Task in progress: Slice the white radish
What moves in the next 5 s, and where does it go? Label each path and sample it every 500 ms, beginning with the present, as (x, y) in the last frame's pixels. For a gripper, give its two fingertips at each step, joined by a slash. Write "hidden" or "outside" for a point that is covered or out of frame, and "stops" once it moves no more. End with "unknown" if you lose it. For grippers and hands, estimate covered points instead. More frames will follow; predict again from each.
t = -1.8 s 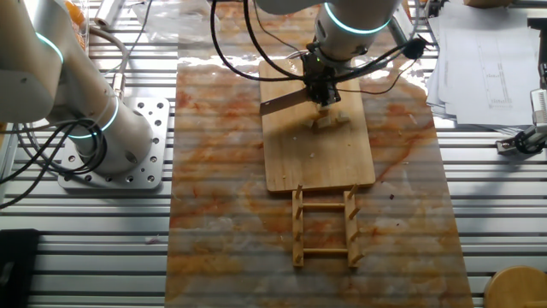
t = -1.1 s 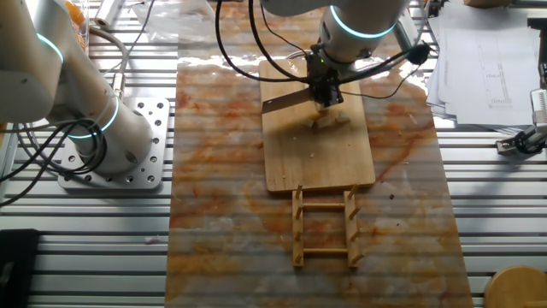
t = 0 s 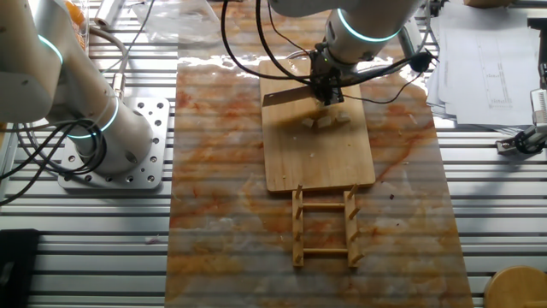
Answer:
steel cleaver: (320, 89) (320, 90) (320, 92) (318, 89) (318, 87) (321, 82) (323, 83) (323, 86) (332, 87) (343, 89) (352, 94)
gripper: (314, 95)/(314, 95) (314, 97)/(315, 97) (313, 98)/(313, 98) (309, 95)/(309, 96) (310, 94)/(311, 94) (313, 90)/(313, 90) (317, 82)/(317, 83) (316, 89)/(316, 89) (320, 109)/(320, 109) (335, 126)/(335, 127) (342, 87)/(342, 87)

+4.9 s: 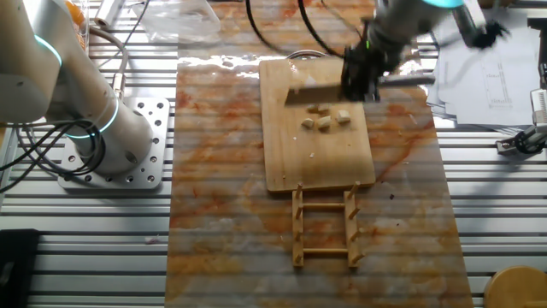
steel cleaver: (352, 90) (350, 109) (349, 126) (348, 128) (347, 128) (350, 151) (354, 173) (357, 187) (361, 187) (363, 188) (359, 192)
gripper: (342, 92)/(342, 93) (342, 102)/(342, 103) (336, 135)/(336, 136) (337, 136)/(337, 136) (336, 136)/(336, 136) (338, 157)/(338, 157) (338, 184)/(338, 185) (344, 195)/(345, 196) (350, 189)/(350, 190) (351, 191)/(351, 192) (343, 195)/(343, 195)

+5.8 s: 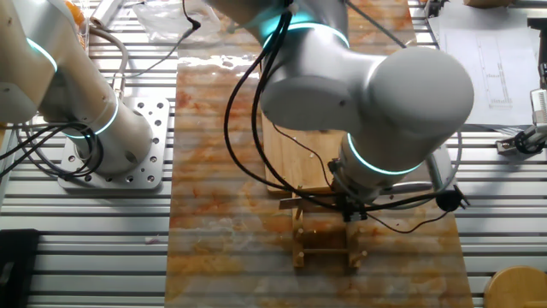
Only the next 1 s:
gripper: (340, 201)/(340, 201) (340, 199)/(340, 202) (341, 185)/(345, 204)

